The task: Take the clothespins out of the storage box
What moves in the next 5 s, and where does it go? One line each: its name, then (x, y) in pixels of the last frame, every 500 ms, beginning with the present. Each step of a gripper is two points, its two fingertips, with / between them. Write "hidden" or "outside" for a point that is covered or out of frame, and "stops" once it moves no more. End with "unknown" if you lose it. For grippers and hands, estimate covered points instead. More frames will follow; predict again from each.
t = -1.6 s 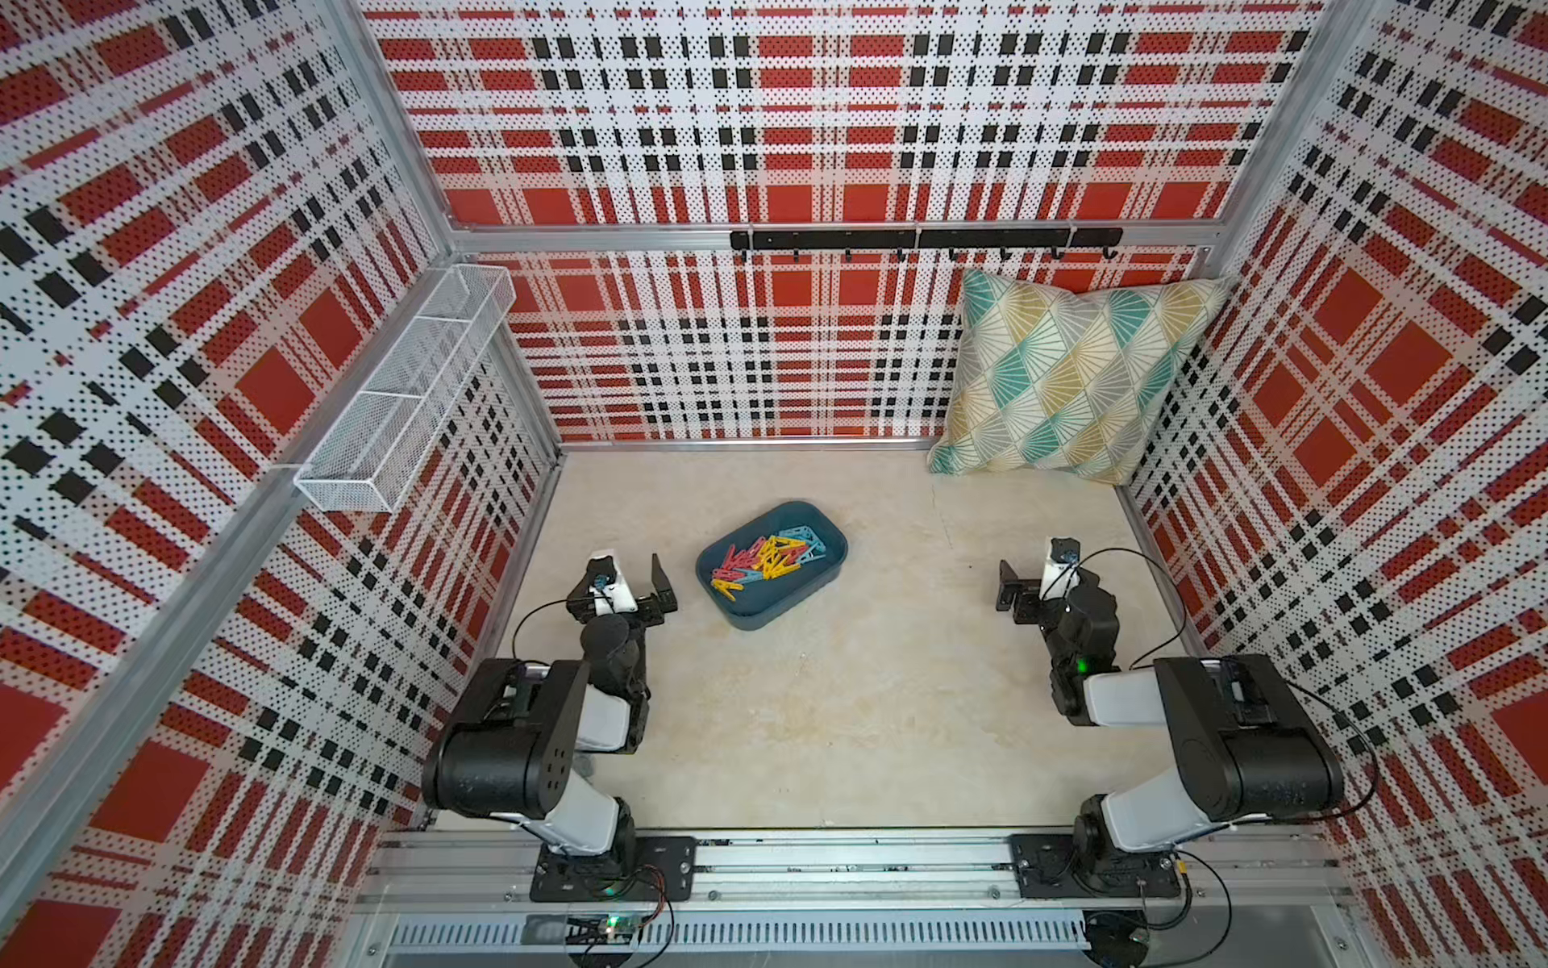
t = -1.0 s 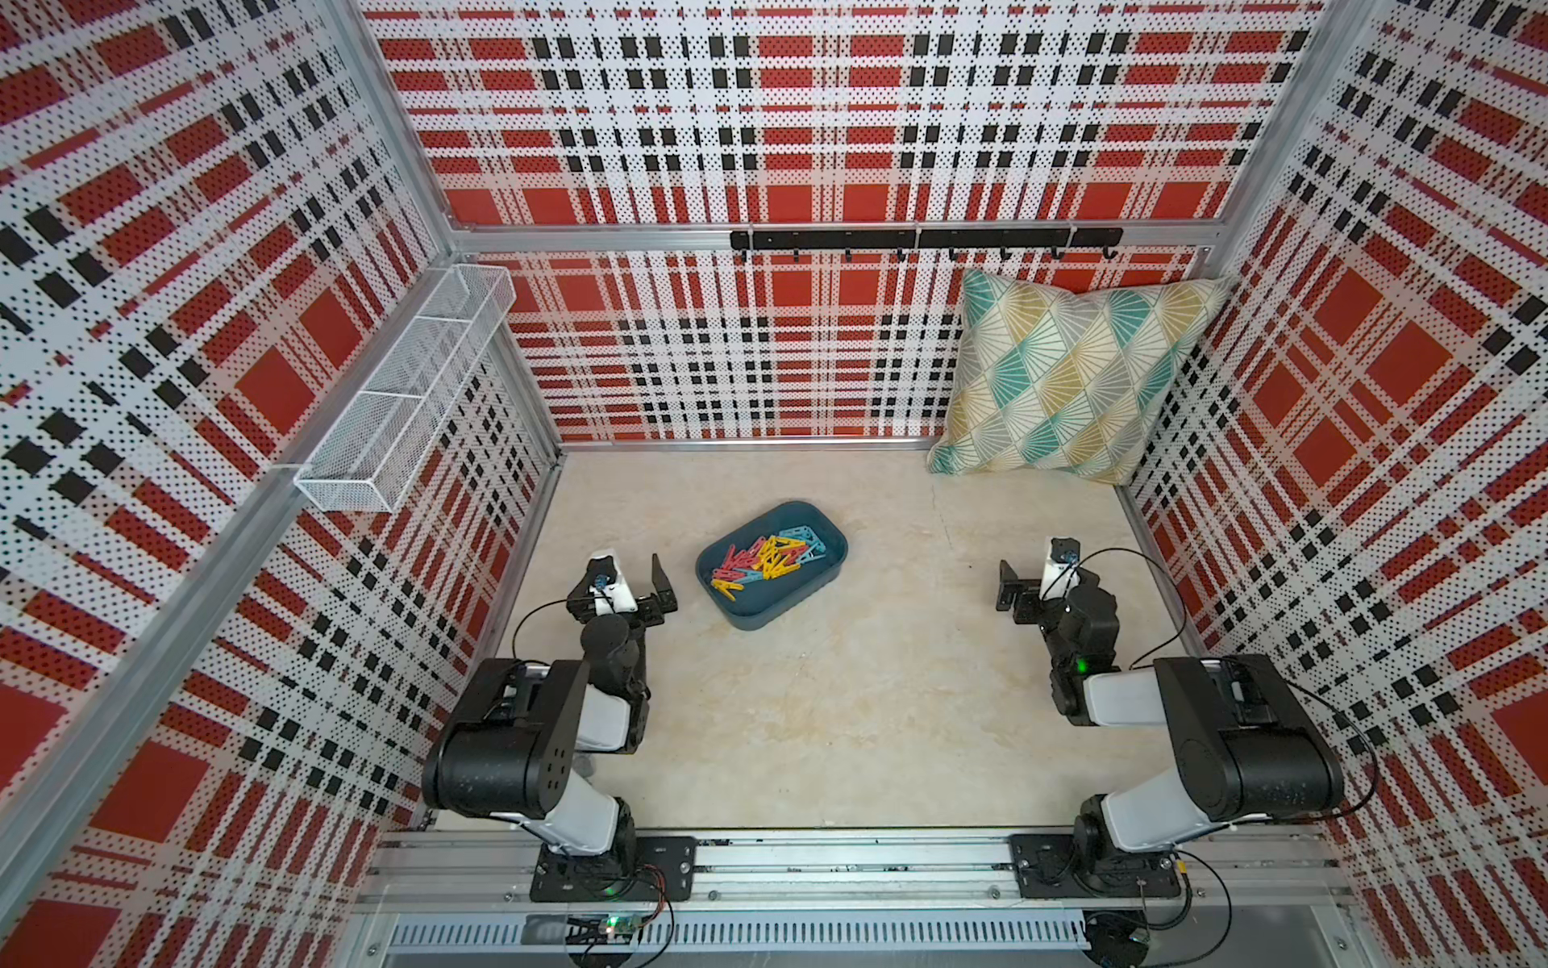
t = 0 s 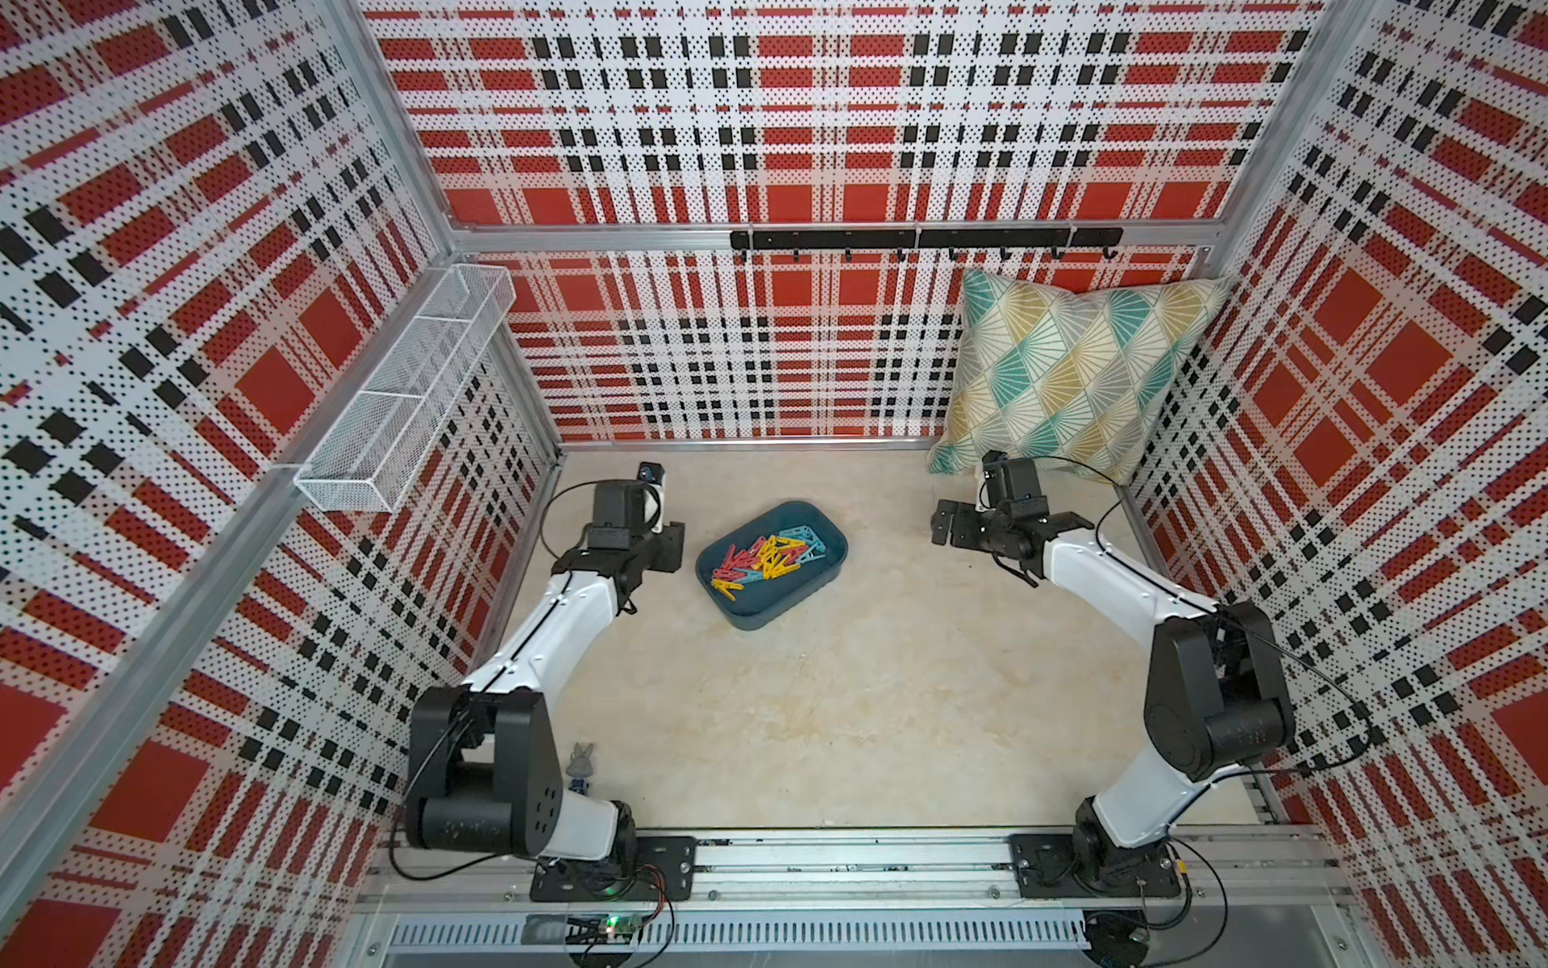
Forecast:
teal storage box: (772, 564) (762, 565) (755, 566) (755, 566) (761, 567) (790, 572) (819, 577) (850, 625) (850, 658) stops
yellow clothespin: (772, 557) (764, 558) (757, 559) (757, 559) (763, 560) (792, 567) (821, 575) (852, 626) (853, 660) stops
red clothespin: (757, 547) (749, 550) (743, 552) (743, 552) (749, 552) (779, 555) (809, 558) (846, 605) (854, 638) stops
yellow clothespin: (779, 547) (771, 548) (764, 549) (764, 549) (770, 551) (799, 557) (829, 563) (864, 614) (867, 648) hidden hidden
robot's left gripper: (646, 531)/(680, 535) (699, 561)/(732, 562) (680, 560)/(720, 561) (660, 562)/(698, 560) (672, 559)/(695, 557) (690, 550)/(694, 549) (740, 554)/(744, 555) (799, 591)/(802, 595) (791, 612)/(797, 622) (689, 528)/(737, 560) (664, 576)/(711, 591)
robot's right gripper: (936, 520)/(989, 530) (950, 545)/(1005, 556) (962, 560)/(1018, 572) (961, 560)/(1017, 572) (966, 561)/(1023, 572) (970, 558)/(1027, 569) (971, 558)/(1027, 567) (957, 570)/(1007, 576) (917, 605)/(964, 602) (866, 626)/(910, 616) (823, 648)/(849, 637)

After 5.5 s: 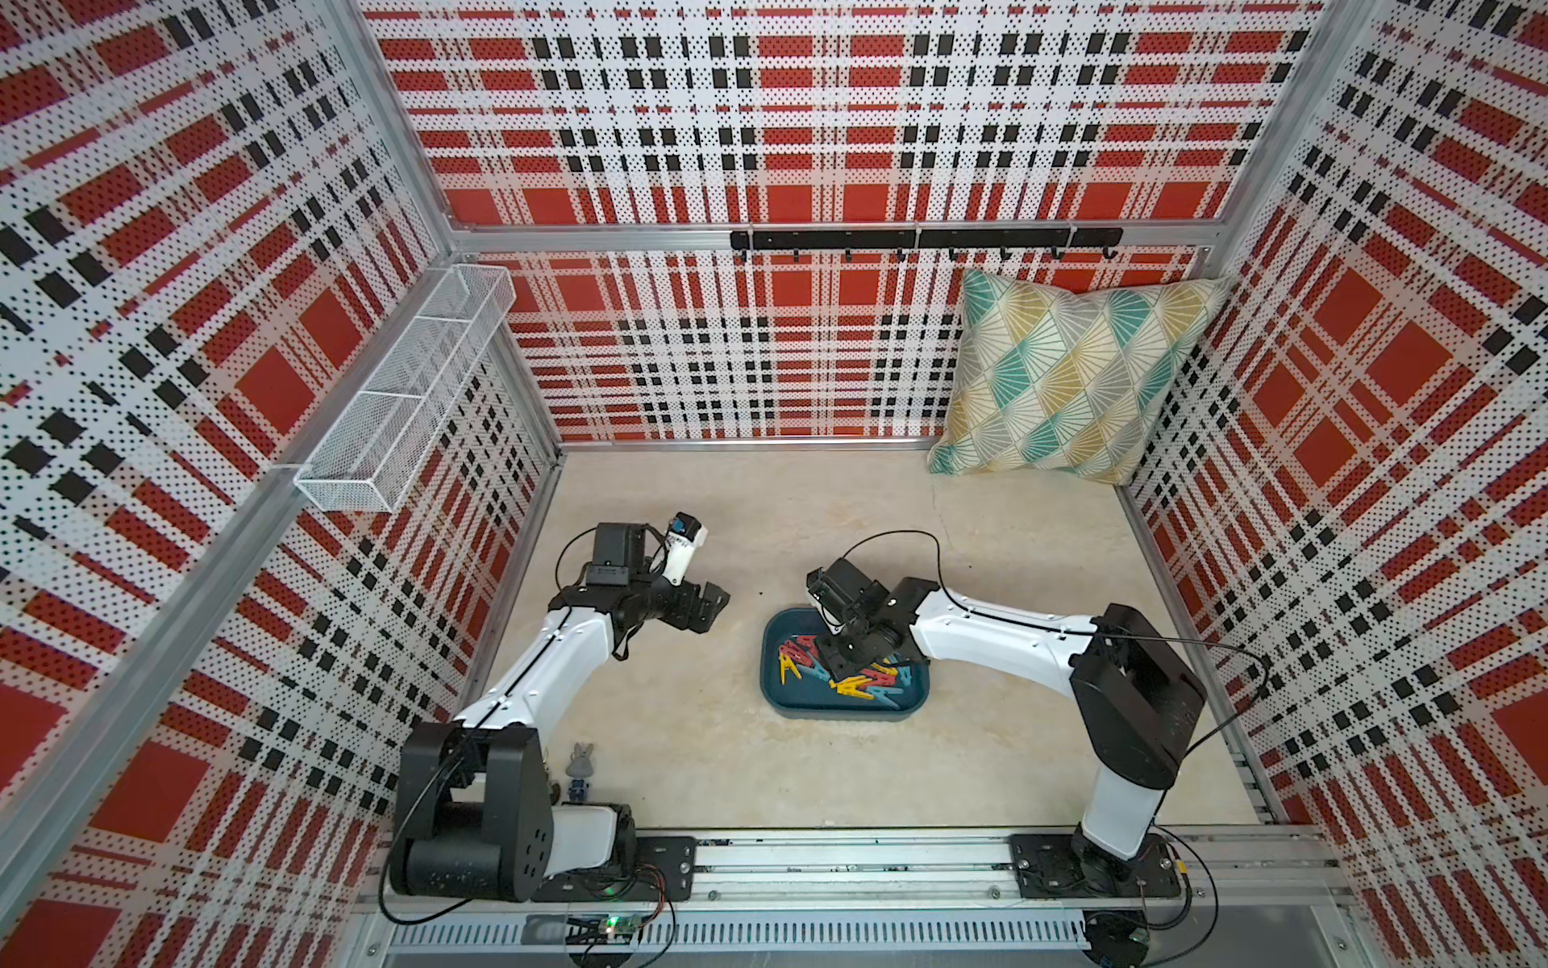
yellow clothespin: (847, 665) (847, 665) (847, 665) (847, 665) (844, 663) (848, 621) (878, 590) hidden hidden hidden hidden
robot's right gripper: (822, 663)/(846, 650) (835, 663)/(860, 649) (839, 672)/(861, 660) (842, 673)/(852, 667) (843, 670)/(846, 669) (840, 651)/(842, 650) (934, 581)/(937, 581) (949, 552)/(951, 552) (942, 543)/(947, 544) (930, 538)/(957, 543) (918, 530)/(948, 531)

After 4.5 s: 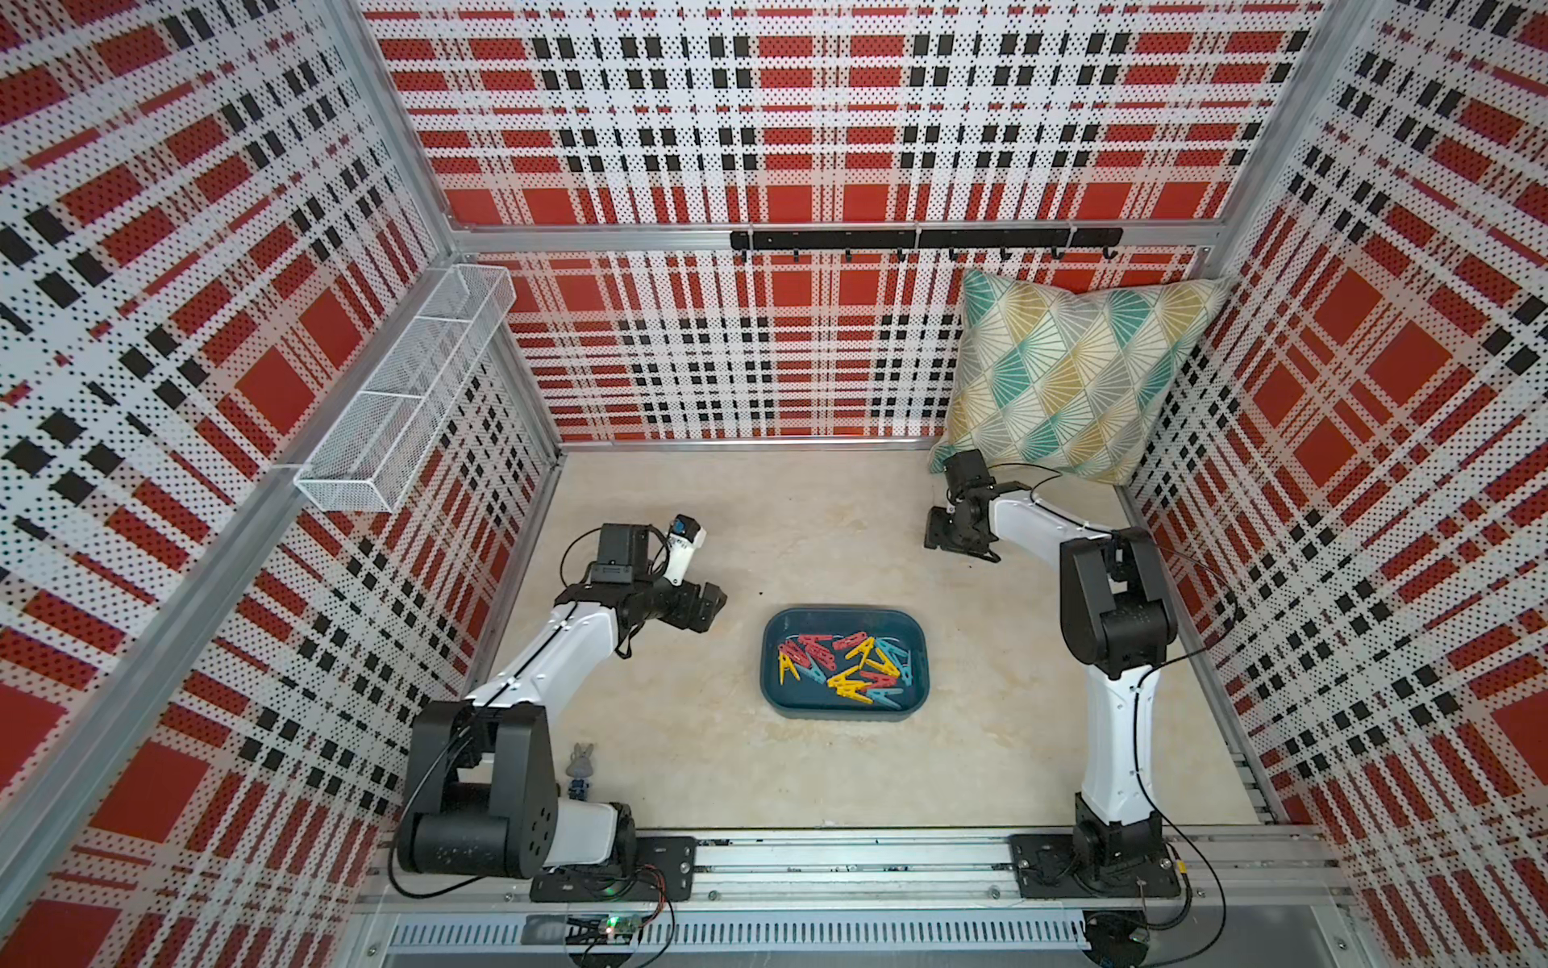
robot's right gripper: (930, 538)/(957, 543) (918, 530)/(948, 531) (863, 618)/(890, 613) (858, 633)/(881, 638) (856, 635)/(875, 642) stops

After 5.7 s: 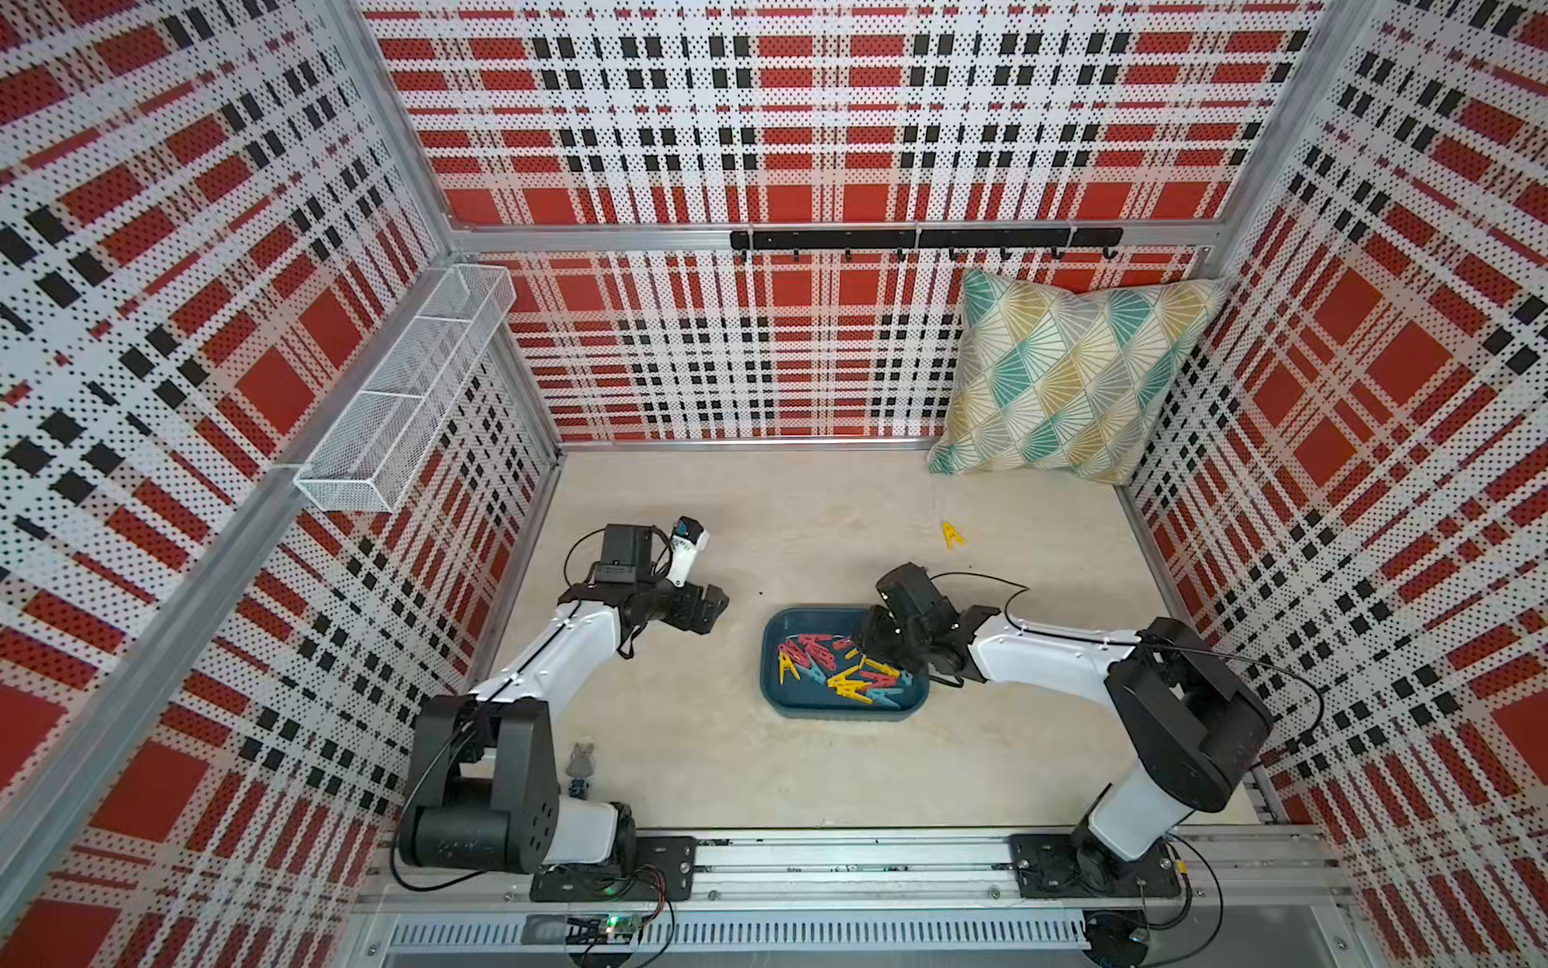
red clothespin: (849, 641) (842, 641) (837, 643) (834, 645) (832, 646) (832, 646) (832, 646) (832, 646) (828, 648) (852, 625) (914, 583)
robot's right gripper: (854, 636)/(870, 643) (852, 633)/(865, 639) (857, 632)/(859, 633) (851, 623)/(866, 628) (839, 632)/(856, 634) (833, 640)/(849, 640) (832, 642)/(846, 641) (832, 643)/(846, 642) (836, 644)/(841, 644) (829, 618)/(833, 618) (911, 551)/(915, 552)

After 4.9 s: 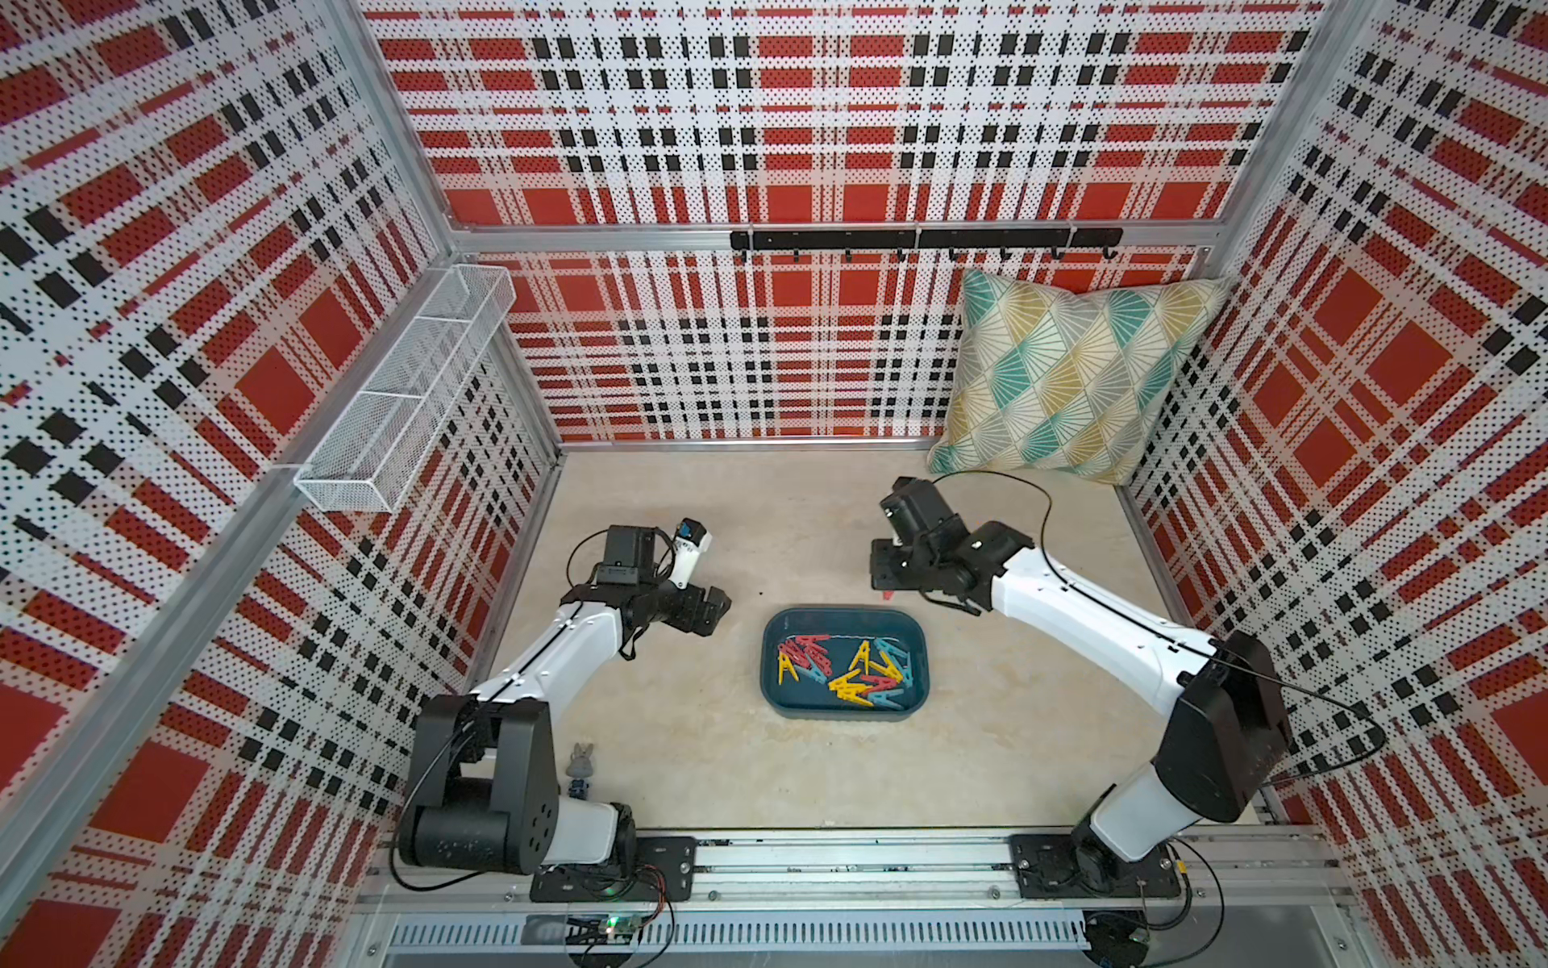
red clothespin: (888, 593) (976, 559) (980, 550) (984, 542) stops
robot's right gripper: (881, 564)/(885, 564) (973, 537)/(976, 537) (974, 532)/(977, 532) (978, 531)/(981, 531) (969, 526)/(984, 526) (970, 491)/(989, 493) (862, 609)/(884, 606) (841, 659)/(867, 658) stops

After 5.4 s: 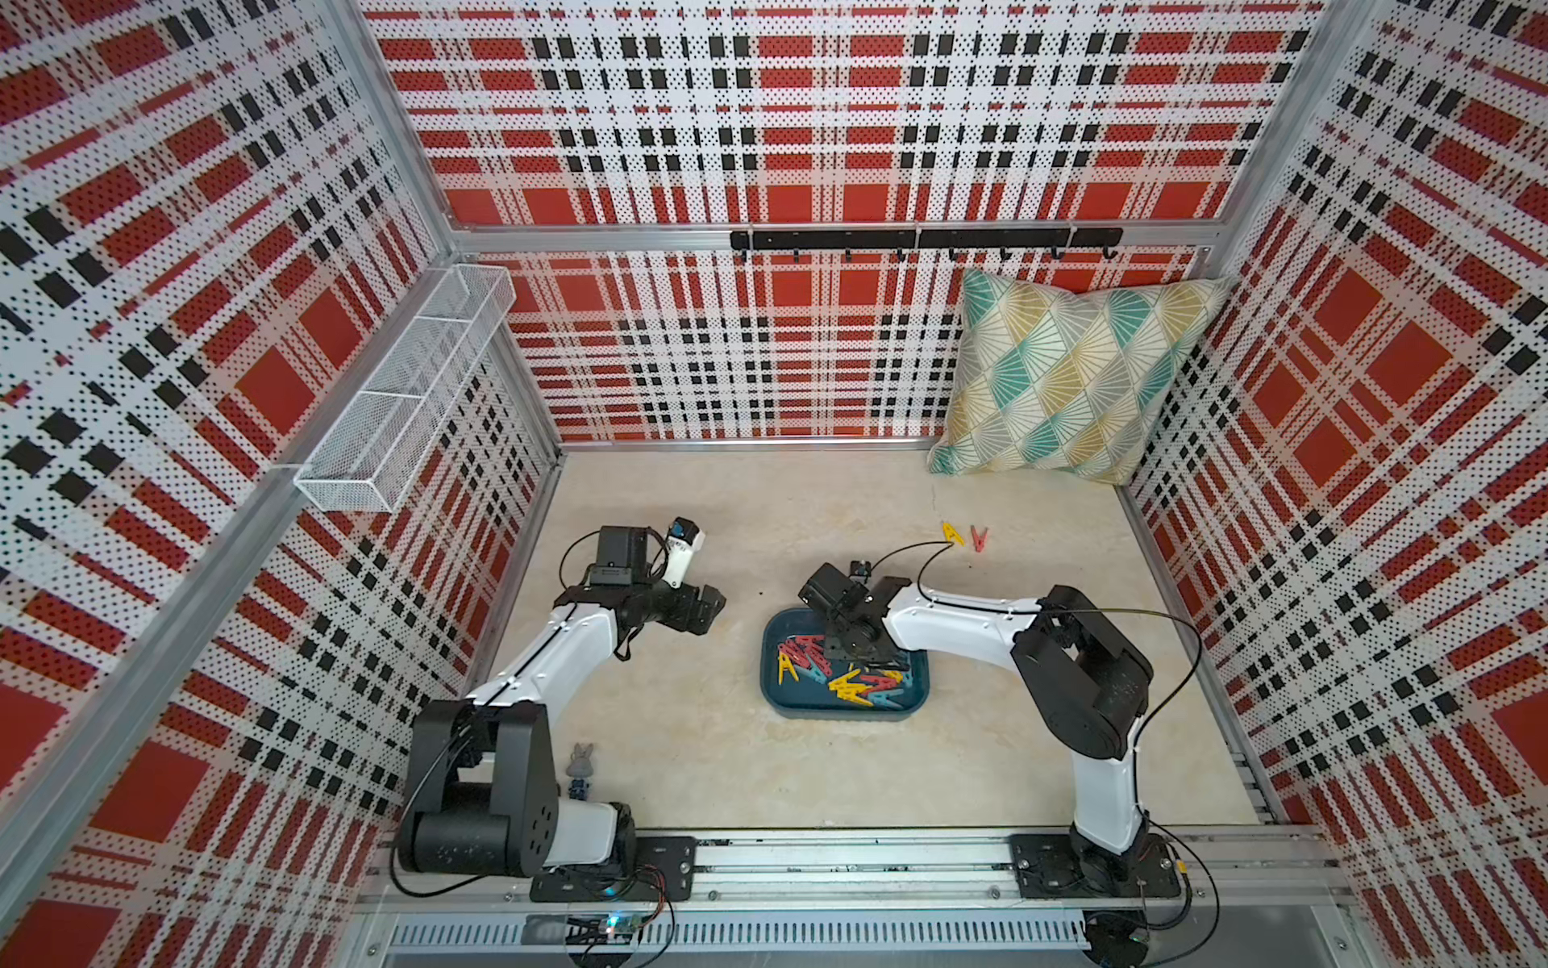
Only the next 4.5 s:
yellow clothespin: hidden hidden hidden (860, 646) (913, 609) (981, 580) (1008, 561) (1006, 544) stops
robot's right gripper: (839, 645)/(866, 647) (847, 645)/(866, 647) (853, 646)/(864, 646) (851, 624)/(861, 624) (897, 579)/(908, 580) (990, 568)/(1001, 570) (999, 539)/(1009, 541) (1000, 532)/(1009, 534) (995, 527)/(1014, 531) (1003, 502)/(1024, 507)

